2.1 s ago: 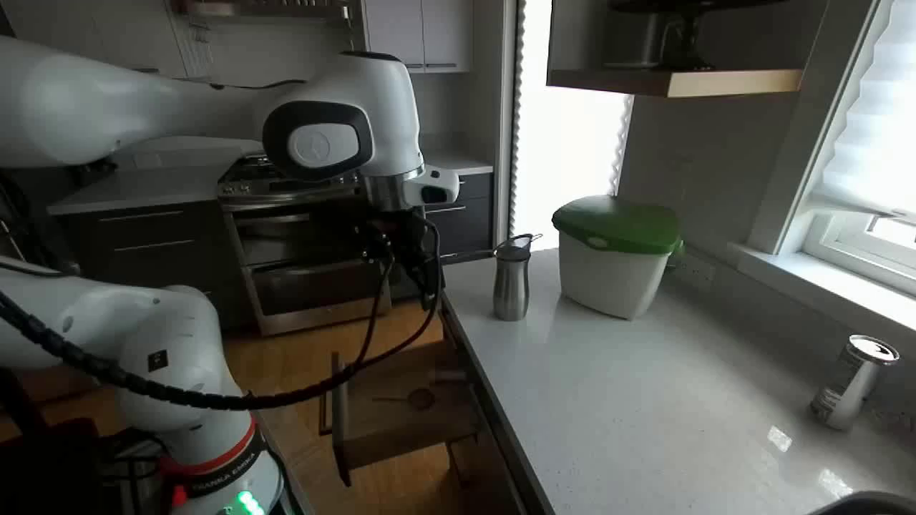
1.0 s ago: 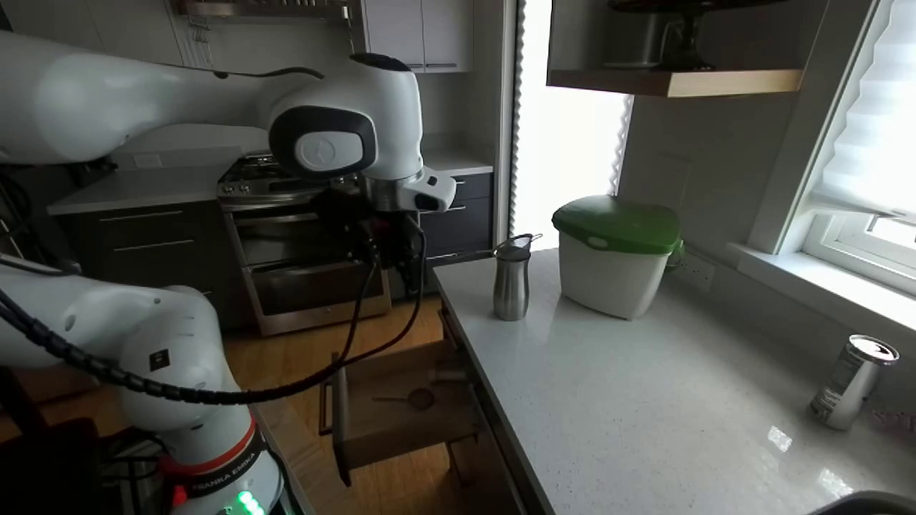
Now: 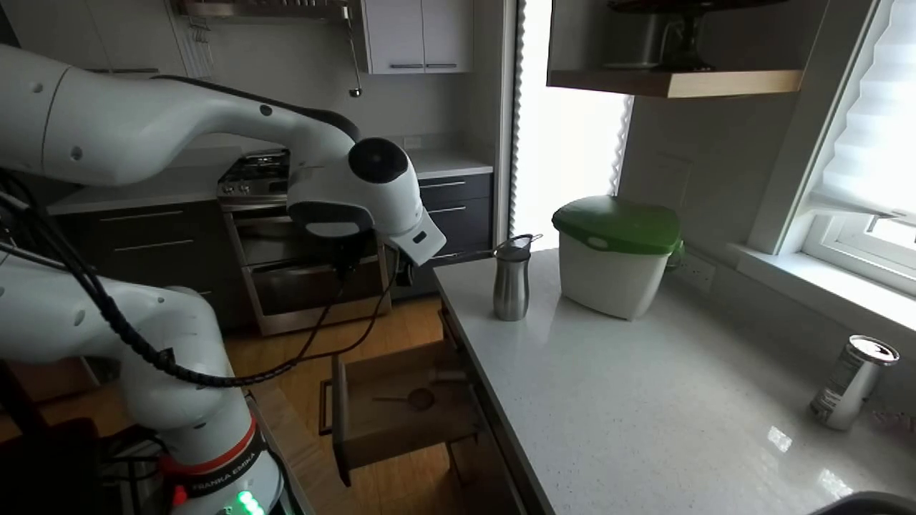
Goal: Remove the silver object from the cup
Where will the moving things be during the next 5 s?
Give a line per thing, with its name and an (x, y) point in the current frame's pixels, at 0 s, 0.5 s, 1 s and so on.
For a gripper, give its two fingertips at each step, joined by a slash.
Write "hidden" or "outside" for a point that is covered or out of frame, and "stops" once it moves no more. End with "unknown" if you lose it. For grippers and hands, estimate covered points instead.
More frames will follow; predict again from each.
gripper: (410, 279)/(413, 241) (422, 272)/(425, 234) (424, 268)/(426, 230) (436, 263)/(440, 225) (444, 268)/(446, 230) (455, 269)/(455, 232) (462, 268)/(460, 232) (480, 271)/(478, 235) (480, 268)/(479, 233) stops

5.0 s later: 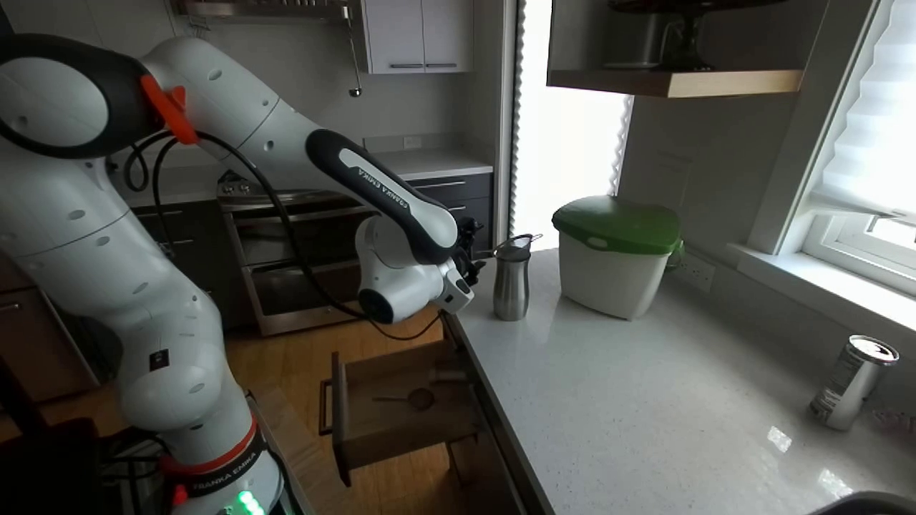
gripper: (481, 262)/(478, 227) (485, 260)/(483, 229) (484, 259)/(482, 228) (479, 253)/(477, 228) (478, 247)/(476, 225) (476, 242)/(473, 220) (471, 245)/(469, 227) (471, 249)/(469, 229) (471, 249)/(468, 226) (472, 240)/(471, 223) (471, 235)/(470, 227)

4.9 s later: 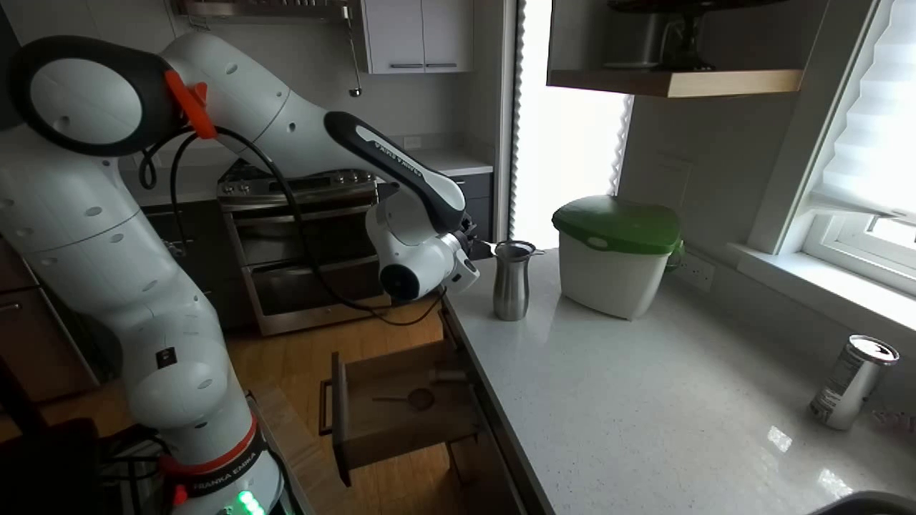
silver mesh strainer: (505, 249) (505, 248) (507, 239) (519, 235) (553, 253) (577, 278) (585, 315) (582, 335) (572, 342) (568, 340) (565, 338)
gripper: (471, 236)/(470, 226) (469, 233)/(469, 232) (469, 225)/(469, 223) (477, 222)/(477, 220) (510, 237)/(510, 235) (533, 261)/(533, 259) (548, 296)/(548, 294) (541, 315)/(541, 313) (531, 322)/(531, 320) (527, 327)/(528, 321) (526, 330)/(527, 316)

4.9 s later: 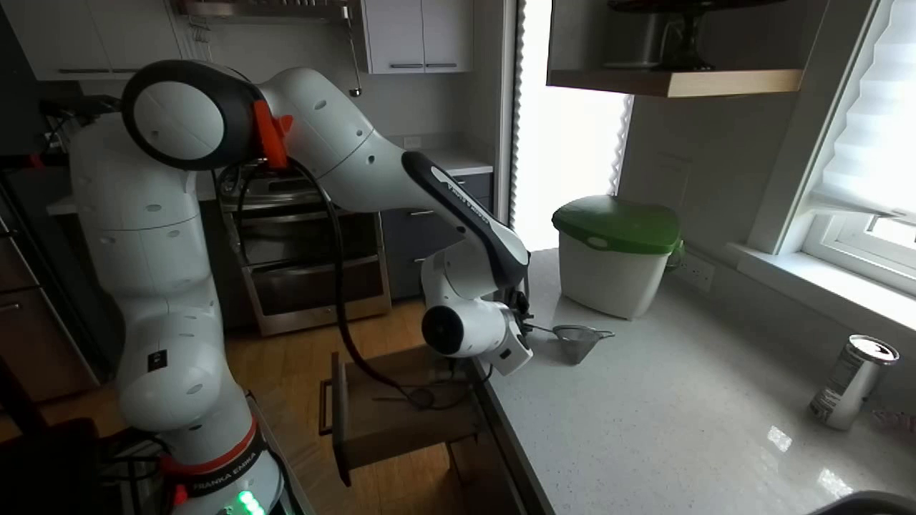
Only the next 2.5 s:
gripper: (527, 329)/(527, 318) (526, 335)/(526, 312) (530, 334)/(532, 294) (518, 342)/(520, 304) (516, 360)/(519, 322) (478, 269)/(478, 234)

